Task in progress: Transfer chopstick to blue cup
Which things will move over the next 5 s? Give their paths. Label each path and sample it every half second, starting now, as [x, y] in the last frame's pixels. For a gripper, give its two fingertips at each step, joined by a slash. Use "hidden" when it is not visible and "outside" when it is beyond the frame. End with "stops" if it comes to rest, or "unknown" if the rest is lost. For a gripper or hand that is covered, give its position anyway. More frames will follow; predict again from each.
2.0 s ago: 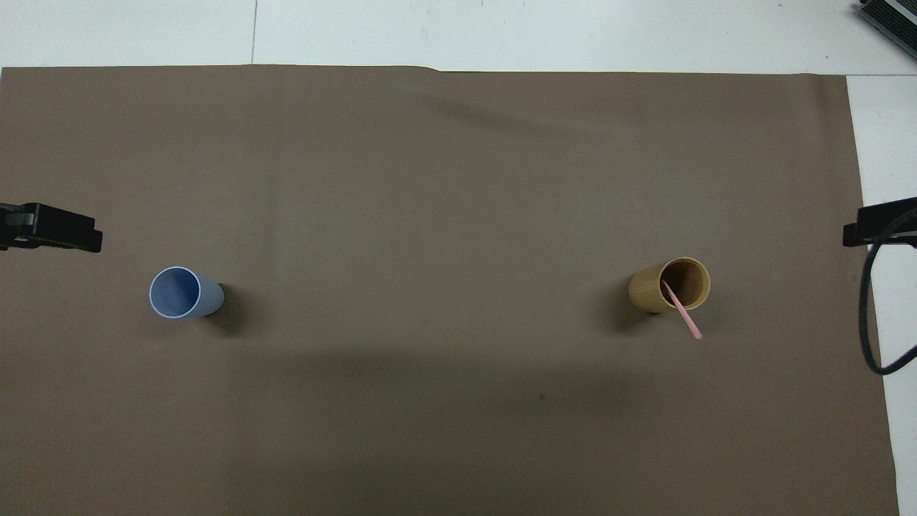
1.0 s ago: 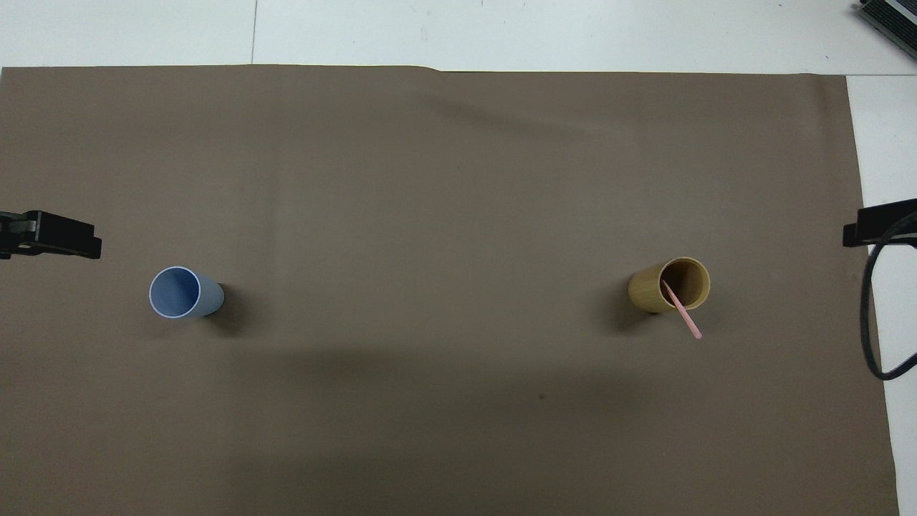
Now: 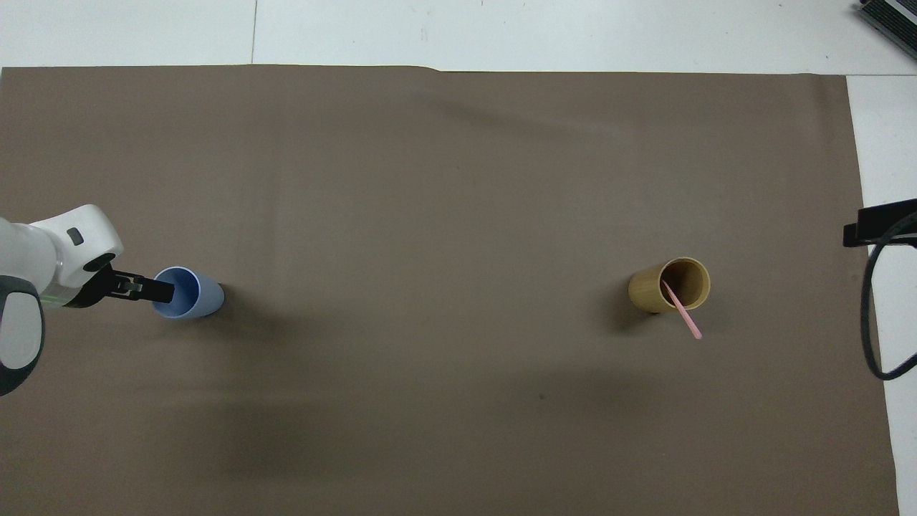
blue cup: [186, 292] [186, 292] [187, 291] [222, 291] [308, 300] [369, 321] [386, 328] stops
robot's left gripper: [167, 292]/[110, 284] [174, 292]/[122, 283] [160, 288]/[155, 287] [179, 285]/[176, 285] [308, 304]/[305, 304] [362, 324]/[359, 324] [368, 326]/[359, 327] [390, 317]/[337, 321] [316, 273]/[250, 276] [189, 240]/[115, 248] [125, 250]/[45, 253]
robot's right gripper: outside/[851, 236] outside/[851, 236] outside/[851, 236] outside/[851, 236] outside/[852, 236] outside/[851, 238] outside/[852, 240] [859, 243]/[777, 233] [812, 243]/[734, 236] [755, 259]/[685, 256] [716, 278]/[652, 279]

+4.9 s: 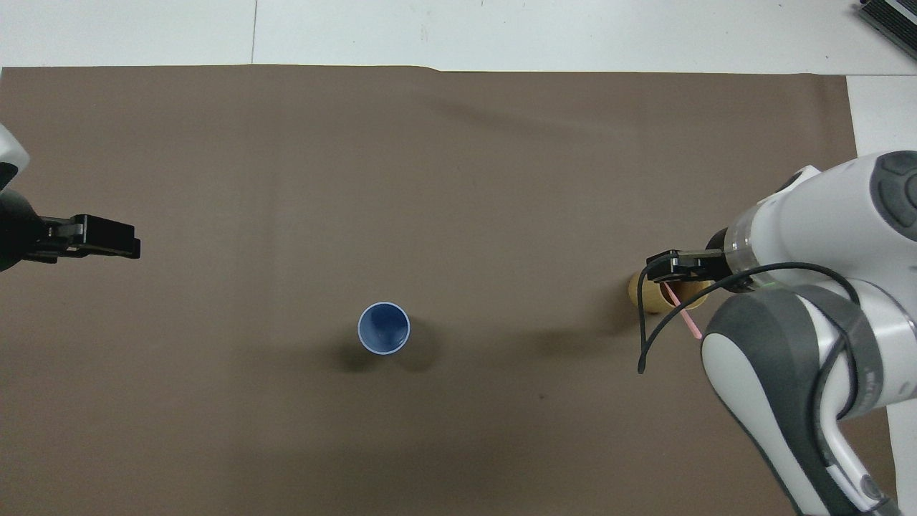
pink chopstick: [679, 305] [679, 305] [679, 305] [679, 305] [677, 305] [682, 296] [697, 281] [714, 282] [716, 298] [618, 306] [458, 305]
robot's left gripper: [134, 248]/[55, 253] [92, 252]/[8, 252] [61, 261]/outside stops
robot's right gripper: [724, 274]/[659, 274] [723, 292]/[659, 294] [715, 320]/[670, 322] [700, 322]/[679, 323] [697, 325]/[683, 326] [697, 322]/[690, 322] [729, 313]/[722, 313] [744, 313]/[737, 313] [785, 334]/[777, 333] [663, 343]/[656, 338] [459, 320]/[454, 313]

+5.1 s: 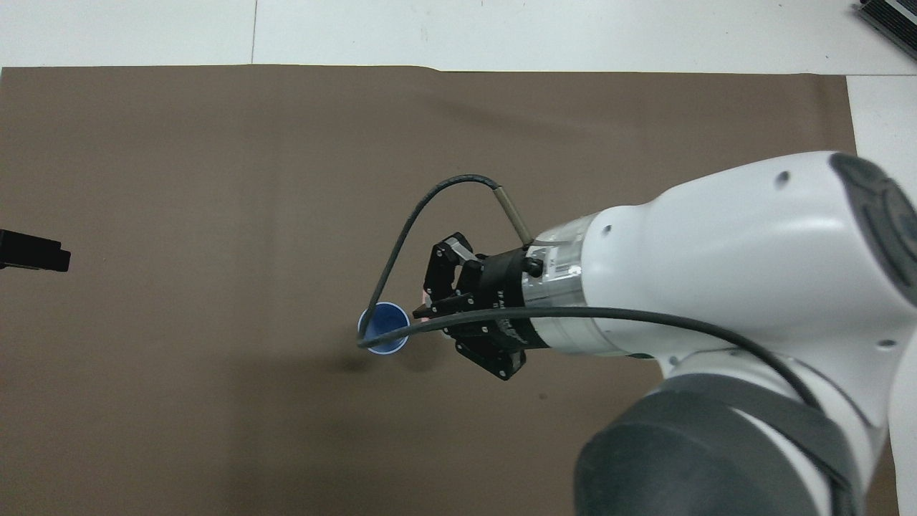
pink chopstick: [427, 305] [364, 327] [361, 341] [370, 337] [375, 333] [377, 336] [362, 354] stops
robot's right gripper: [423, 321]/[419, 313] [350, 337]/[346, 329] [347, 356]/[343, 349] [364, 358]/[361, 351] [370, 339]/[367, 333] [376, 335]/[371, 324] [389, 342]/[364, 295] [451, 316]/[401, 265] [638, 255]/[569, 227] [771, 253]/[687, 246] [818, 254]/[731, 246]

